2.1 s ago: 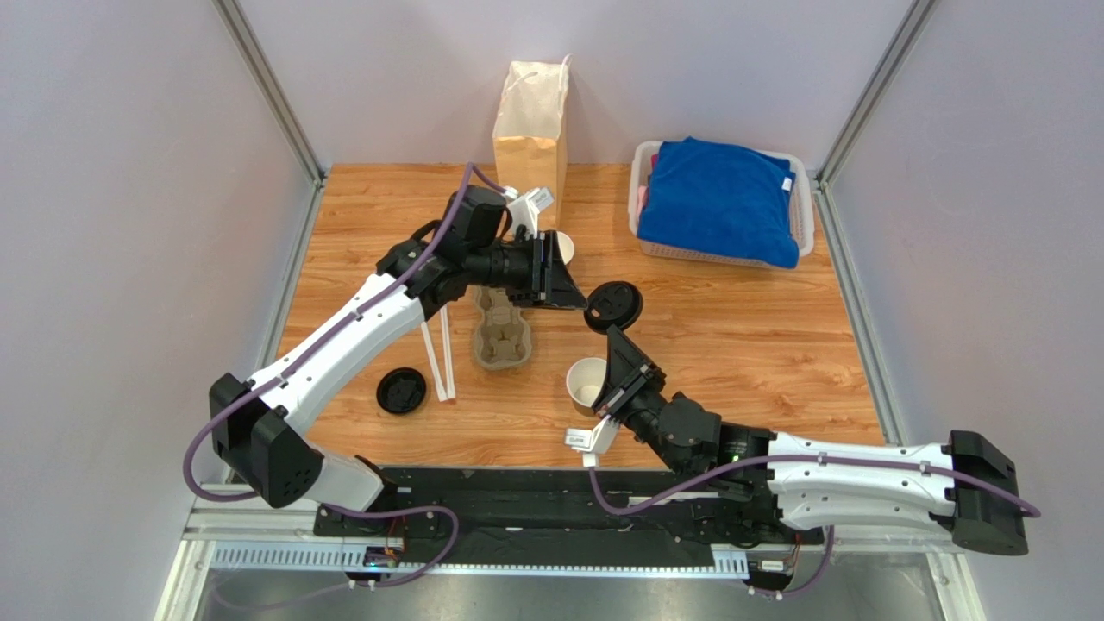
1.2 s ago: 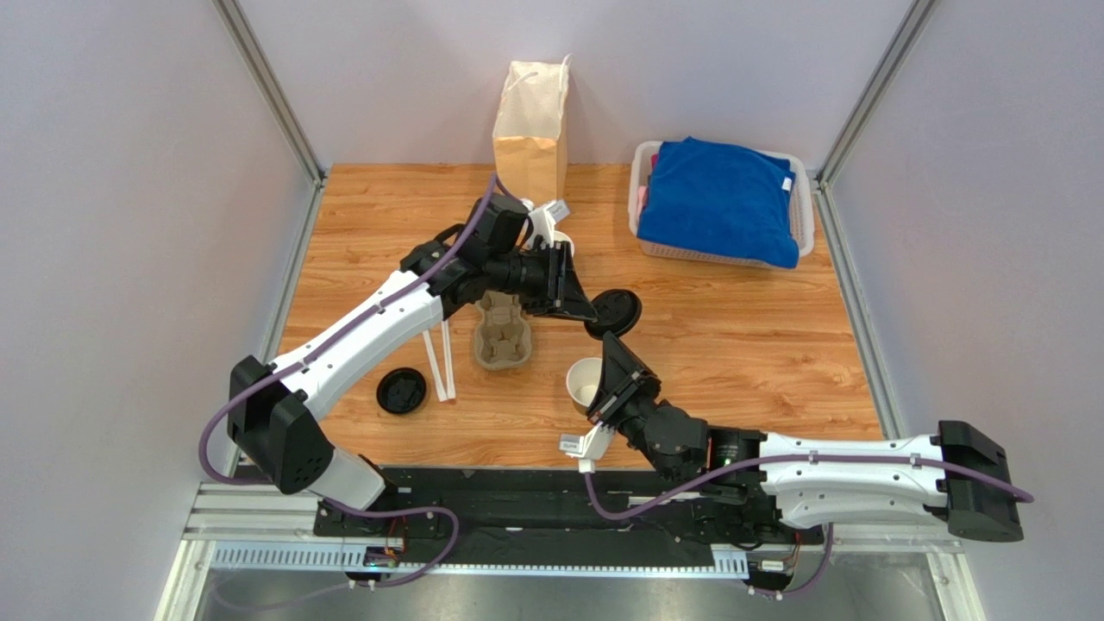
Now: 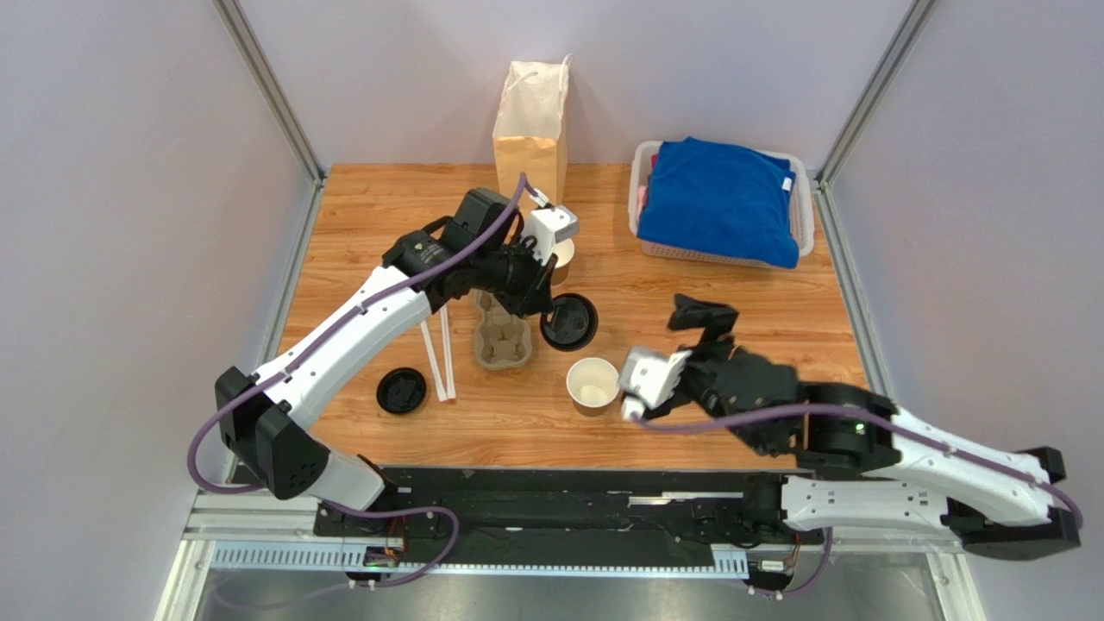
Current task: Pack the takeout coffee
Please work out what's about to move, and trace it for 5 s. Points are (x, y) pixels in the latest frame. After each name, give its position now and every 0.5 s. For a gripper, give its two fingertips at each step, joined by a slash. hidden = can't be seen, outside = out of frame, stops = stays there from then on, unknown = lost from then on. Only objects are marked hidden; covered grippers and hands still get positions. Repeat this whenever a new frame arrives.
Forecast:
black cup lid: (569, 321) (578, 345) (588, 370) (592, 374) (593, 376) (593, 378) (595, 379) (592, 384) stops
robot's left gripper: (554, 308)/(554, 308) (571, 328)/(571, 328) (584, 352)/(584, 352) (588, 356)/(588, 356) (590, 356)/(590, 356) (589, 360)/(589, 360) (591, 362)/(591, 362) (588, 366)/(588, 366) (582, 353)/(593, 377) (551, 291)/(570, 343) (578, 396)/(590, 412)
robot's right gripper: (653, 355)/(674, 299) (664, 350)/(708, 340) (663, 342)/(692, 351) (664, 331)/(683, 345) (665, 333)/(682, 347) (665, 335)/(682, 348) (664, 338)/(681, 350) (664, 339)/(682, 350) (664, 341)/(682, 351) (686, 323)/(723, 305) (632, 352)/(646, 359)

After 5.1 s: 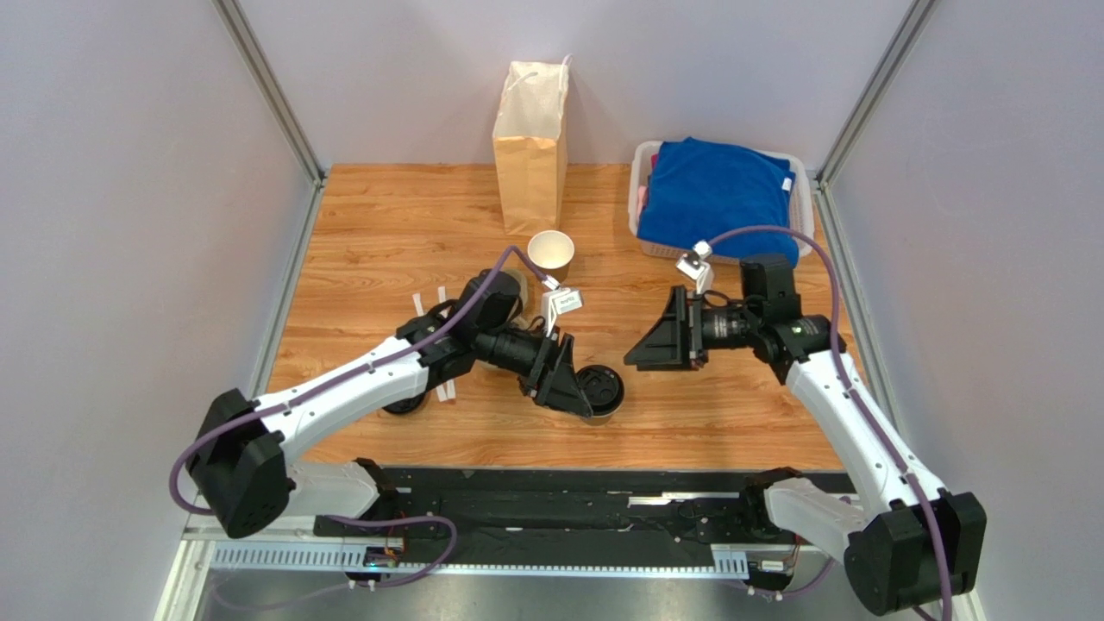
robot's left gripper: (581, 402)/(592, 413) (605, 403)/(606, 403) (604, 402)/(604, 402) (602, 407)/(602, 407) (599, 403)/(599, 403) (599, 400)/(599, 400) (597, 379)/(597, 379) (593, 373)/(593, 373) (596, 375)/(596, 375) (594, 375)/(594, 375) (587, 366)/(588, 365)
robot's right gripper: (625, 358)/(637, 364) (611, 377)/(612, 378) (600, 387)/(600, 387) (598, 393)/(598, 393) (598, 388)/(598, 388) (598, 388)/(598, 388) (592, 366)/(592, 366) (596, 388)/(596, 388) (592, 392)/(592, 392) (592, 392)/(592, 392) (591, 374)/(591, 374)

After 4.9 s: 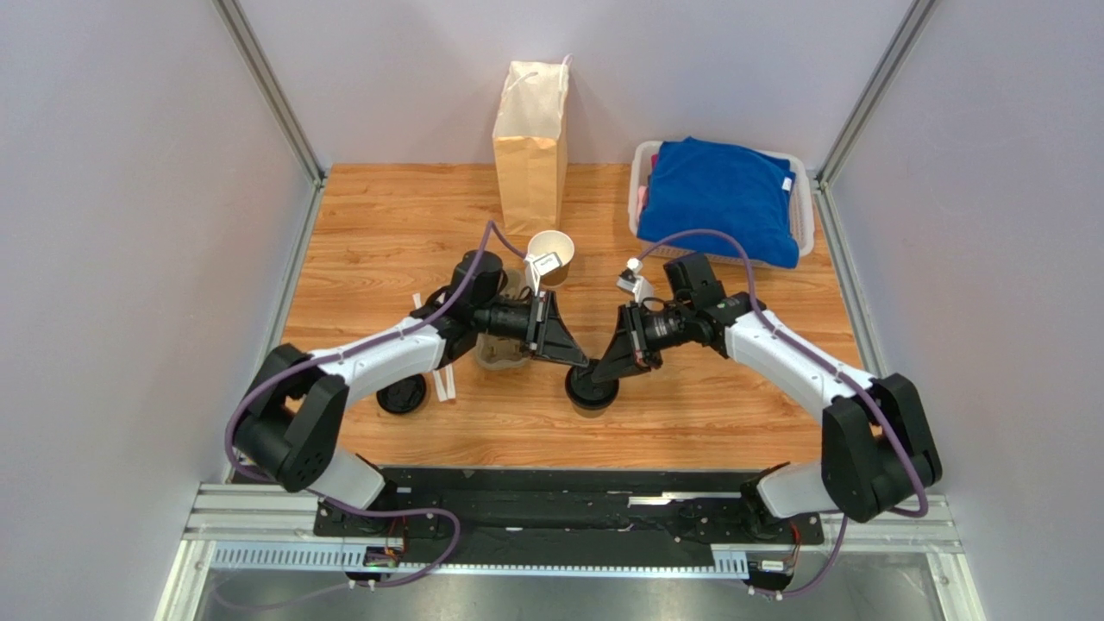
black cup lid: (592, 385) (593, 383) (593, 377) (593, 372) (592, 371) (590, 365) (587, 340) (582, 320) stops
paper coffee cup: (592, 390) (593, 388) (593, 383) (593, 379) (592, 378) (590, 372) (587, 348) (582, 330) stops
robot's left gripper: (587, 364)/(589, 363) (587, 397)/(588, 397) (581, 402)/(587, 401) (544, 335)/(558, 342) (488, 335)/(511, 336) (484, 333)/(508, 332) (473, 331)/(498, 328) (471, 315)/(483, 317) (490, 320)/(494, 331) (518, 352)/(518, 362) (516, 358)/(516, 364)
robot's right gripper: (592, 377)/(592, 377) (583, 364)/(583, 364) (583, 367)/(583, 367) (588, 338)/(614, 331) (594, 400)/(630, 379) (579, 401)/(618, 382) (574, 368)/(614, 356) (566, 335)/(608, 325) (567, 321)/(600, 316) (588, 322)/(611, 325) (587, 323)/(607, 326)

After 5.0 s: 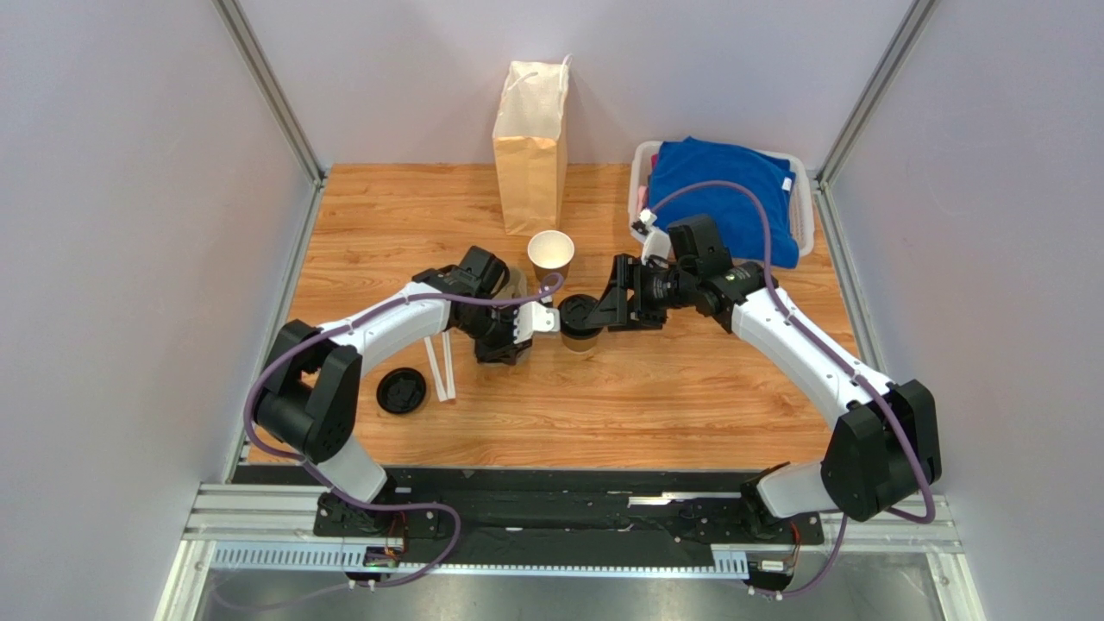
cardboard cup carrier: (502, 317) (504, 316) (490, 309) (486, 316) (485, 319) (482, 319) (480, 321) (480, 324) (484, 334) (482, 333) (477, 322)
cardboard cup carrier: (502, 319) (504, 317) (491, 313) (488, 319) (486, 323) (484, 323) (481, 326) (482, 329) (484, 340) stops
robot's left gripper: (516, 358)/(516, 364) (511, 361)/(511, 361) (500, 331)/(500, 331) (495, 338)/(495, 338) (496, 341)/(496, 341) (497, 341)/(497, 341) (495, 334)/(495, 334) (492, 333)/(492, 333) (483, 324)/(483, 324) (472, 324)/(472, 324) (465, 317)/(465, 317)
robot's right gripper: (587, 323)/(607, 326) (585, 321)/(601, 325) (550, 325)/(561, 327) (522, 330)/(530, 332) (512, 325)/(519, 327) (509, 328)/(514, 330) (512, 338)/(516, 339) (513, 342)/(518, 343) (513, 346)/(518, 347) (508, 341)/(514, 342) (496, 333)/(523, 337)

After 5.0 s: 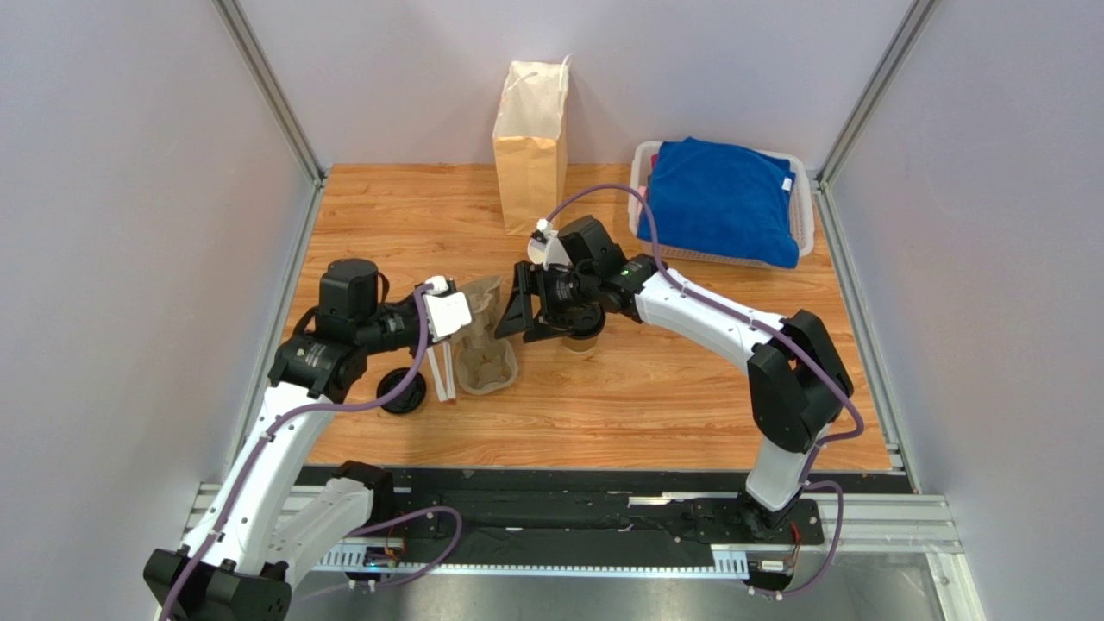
cardboard cup carrier: (478, 323) (453, 300) (400, 273) (374, 281) (364, 285) stops
brown paper bag: (531, 147) (531, 147) (531, 147) (531, 147) (531, 147) (531, 147) (533, 147) (545, 150) (576, 155) stops
robot's left gripper: (466, 317)/(466, 317) (452, 302)/(452, 302) (392, 263)/(392, 263) (372, 297)/(372, 297) (363, 284)/(375, 326) (376, 230)/(409, 272) (379, 237)/(415, 275) (370, 233)/(410, 270) (360, 218)/(405, 245) (361, 191)/(407, 216) (372, 215)/(415, 240)
robot's right gripper: (496, 334)/(522, 338) (493, 316)/(519, 320) (495, 318)/(523, 320) (502, 300)/(529, 299) (580, 175)/(615, 176) (568, 114)/(606, 116) (552, 125)/(588, 125) (577, 105)/(577, 105) (631, 7)/(631, 7) outside (604, 111)/(631, 104)

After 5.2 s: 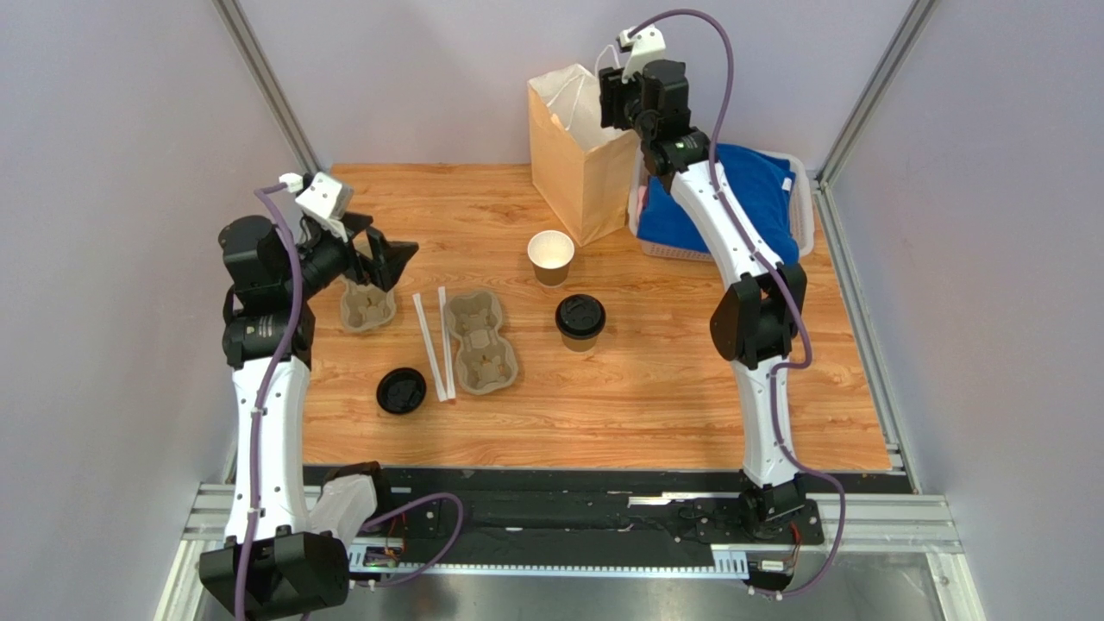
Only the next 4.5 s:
brown paper bag: (581, 154) (582, 152) (581, 144) (604, 117) (684, 104) (731, 255) (709, 324) (693, 329) (688, 324) (685, 324)
robot's left gripper: (373, 219)/(416, 244) (372, 221)/(415, 246) (372, 225)/(415, 248) (363, 206)/(408, 229) (415, 175)/(456, 216) (544, 175)/(569, 232) (666, 226)/(691, 276) (688, 227)/(714, 265) (706, 255)/(723, 279) (683, 270)/(683, 270)
robot's right gripper: (608, 97)/(636, 91) (617, 105)/(638, 101) (620, 105)/(620, 105) (640, 57)/(640, 57) (774, 66)/(774, 66) (791, 236)/(791, 236) (762, 292)/(762, 292) (749, 304)/(749, 304) (739, 309)/(739, 309) (736, 311)/(744, 313)

